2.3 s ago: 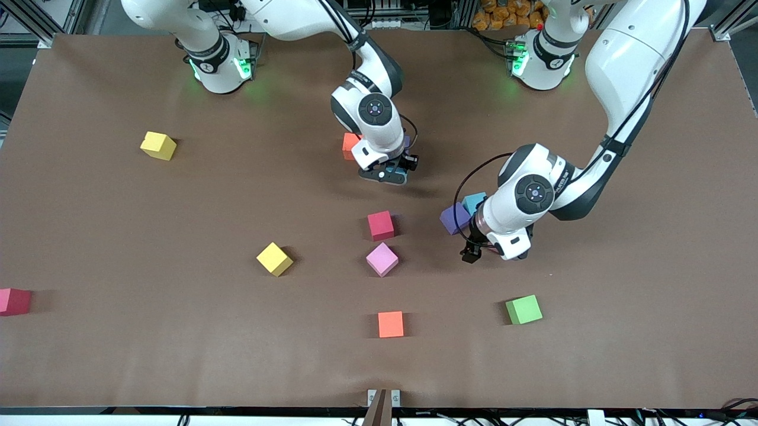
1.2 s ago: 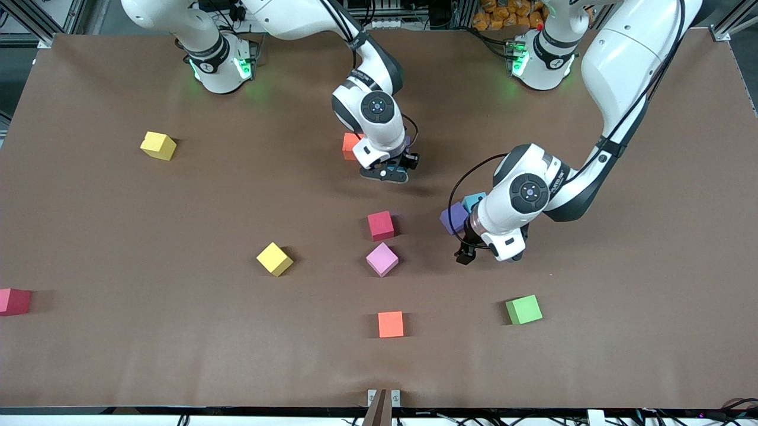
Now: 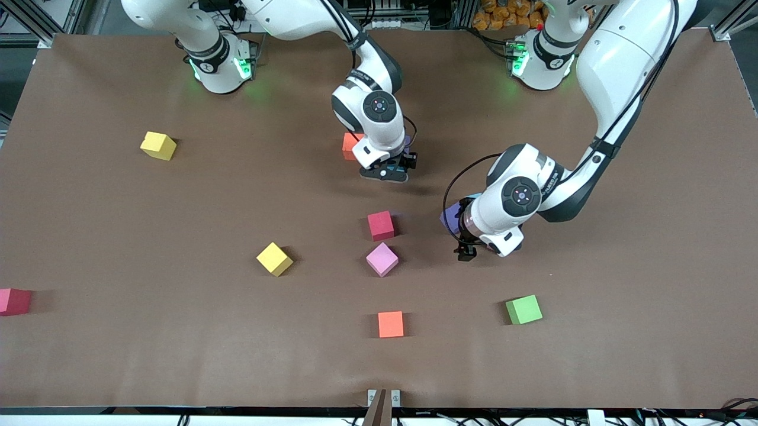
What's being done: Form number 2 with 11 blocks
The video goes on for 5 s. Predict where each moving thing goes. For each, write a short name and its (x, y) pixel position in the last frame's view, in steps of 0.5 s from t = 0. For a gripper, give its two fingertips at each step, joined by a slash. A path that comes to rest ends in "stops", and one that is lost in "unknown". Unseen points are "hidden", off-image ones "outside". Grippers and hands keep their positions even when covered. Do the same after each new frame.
red block: (380, 225) (380, 225) (380, 225) (380, 225) (380, 225) (380, 225) (380, 225) (382, 226) (384, 228) (390, 216) (396, 203)
robot's left gripper: (458, 251)/(458, 219) (456, 253)/(458, 221) (452, 259)/(459, 227) (438, 257)/(452, 229) (410, 252)/(431, 229) (385, 244)/(410, 225) (370, 233)/(396, 217) (368, 230)/(394, 216) (373, 233)/(390, 223) (377, 229)/(395, 220) (377, 204)/(397, 199)
robot's right gripper: (384, 166)/(405, 169) (378, 167)/(406, 171) (371, 175)/(402, 179) (340, 196)/(372, 197) (298, 217)/(332, 212) (265, 253)/(295, 234) (262, 269)/(289, 247) (259, 271)/(285, 249) (260, 270)/(285, 249) (266, 267)/(281, 254) (273, 263)/(290, 252)

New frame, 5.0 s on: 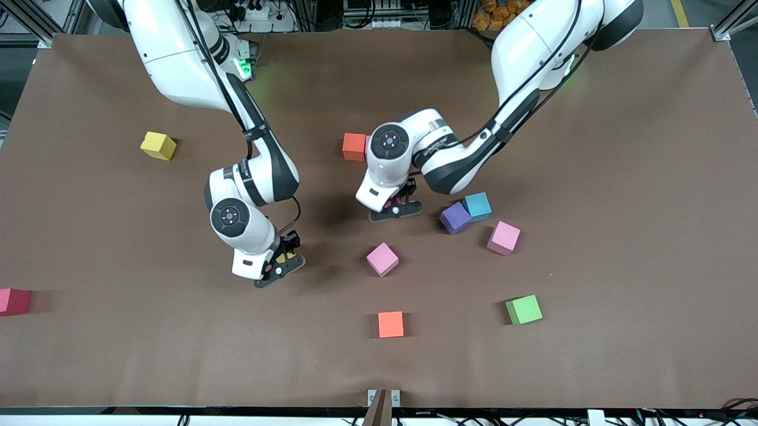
red block: (397, 202) (398, 194) (398, 196) (397, 196) (394, 193) stops
yellow block: (282, 256) (287, 253) (288, 252) (292, 250) stops
robot's right gripper: (274, 262)/(291, 252) (278, 259)/(295, 251) (278, 259)/(295, 251) (283, 257)/(300, 248) stops

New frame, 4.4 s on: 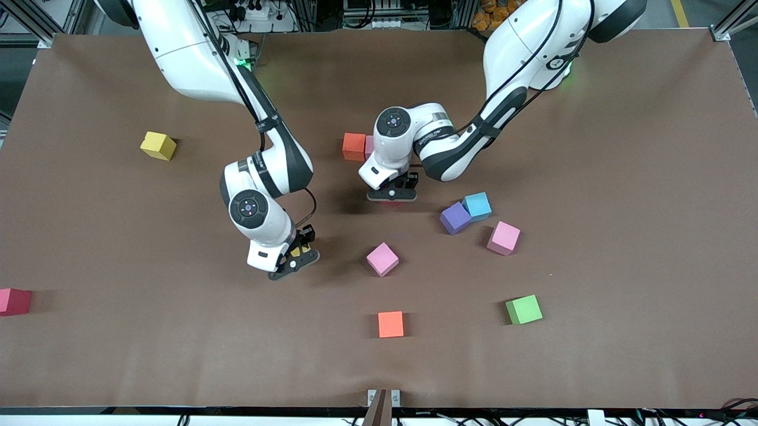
yellow block: (297, 247) (297, 247) (297, 247) (297, 247) (297, 247) (300, 244) (311, 231) (329, 215) (346, 202) (353, 200) (357, 196)
robot's left gripper: (382, 191)/(401, 191) (382, 190)/(401, 190) (381, 187)/(400, 187) (379, 186)/(402, 185) (376, 186)/(406, 184) (372, 193)/(403, 190) (390, 220)/(419, 206) (432, 240)/(444, 212) (438, 233)/(436, 202) (470, 241)/(458, 212) (469, 239)/(457, 210)
robot's right gripper: (288, 254)/(305, 246) (288, 254)/(305, 246) (288, 254)/(305, 246) (288, 254)/(305, 246) (288, 254)/(305, 246) (290, 253)/(306, 244) (299, 237)/(315, 228) (321, 218)/(336, 208) (335, 209)/(343, 193) (360, 201)/(360, 185) (357, 201)/(355, 185)

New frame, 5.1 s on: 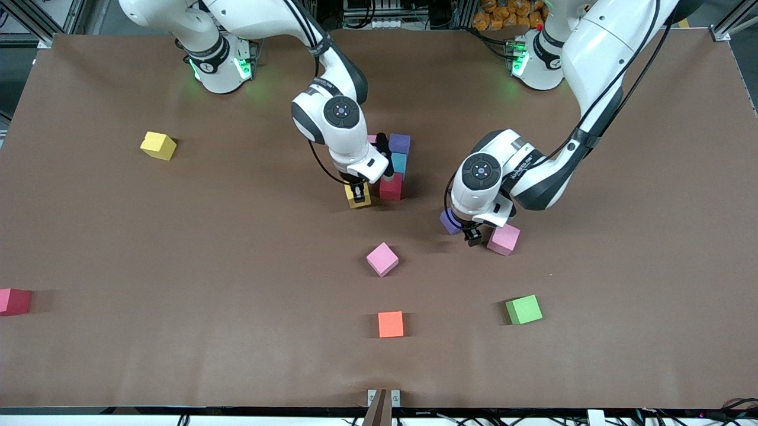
yellow block: (358, 194) (360, 190) (364, 187) stops
robot's right gripper: (359, 199)/(356, 183) (362, 194)/(358, 179) (365, 191)/(362, 175) (371, 187)/(368, 172) stops

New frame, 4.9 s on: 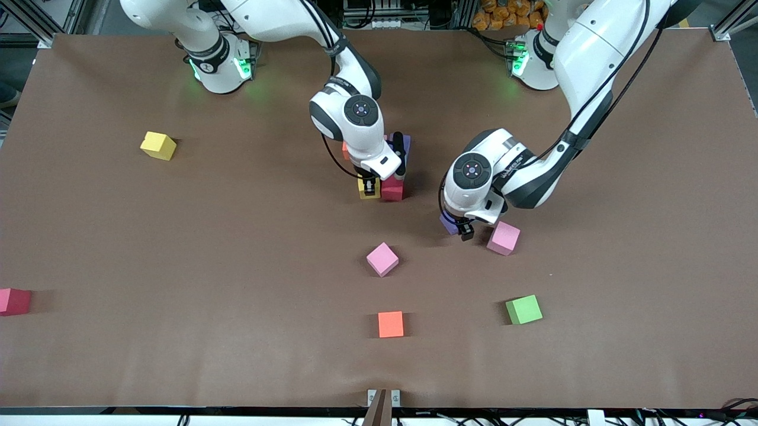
robot's right gripper: (370, 192)/(370, 176) (370, 192)/(370, 176) (370, 197)/(368, 170) (369, 197)/(368, 170) (367, 196)/(367, 167) (347, 224)/(354, 193) (320, 269)/(334, 239) (339, 262)/(366, 242) (369, 266)/(396, 249) (371, 270)/(398, 252) (380, 264)/(397, 251)

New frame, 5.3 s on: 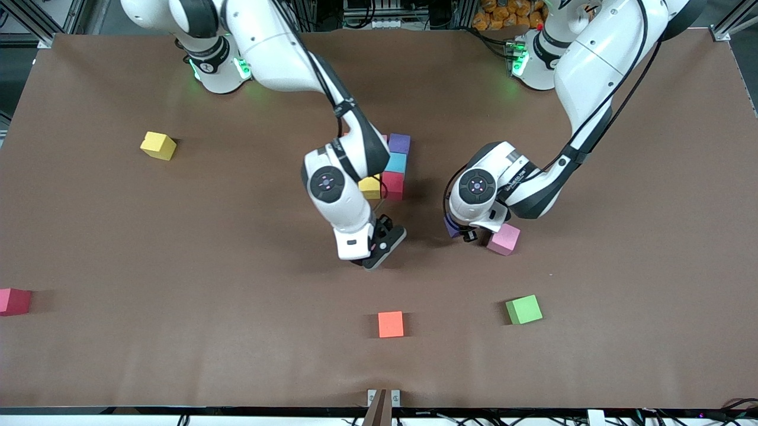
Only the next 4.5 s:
pink block: hidden hidden (324, 202) (332, 193) (339, 187) (342, 186) stops
purple block: (458, 222) (451, 231) (442, 232) (448, 242) (445, 240) (441, 233) stops
robot's left gripper: (463, 232)/(456, 214) (454, 241)/(452, 222) (436, 240)/(447, 224) (442, 250)/(459, 239) (435, 246)/(455, 239) (429, 236)/(449, 231) stops
robot's right gripper: (371, 260)/(385, 244) (353, 238)/(361, 219) (326, 208)/(329, 188) (337, 195)/(337, 177) (342, 190)/(343, 173) (343, 190)/(344, 173) stops

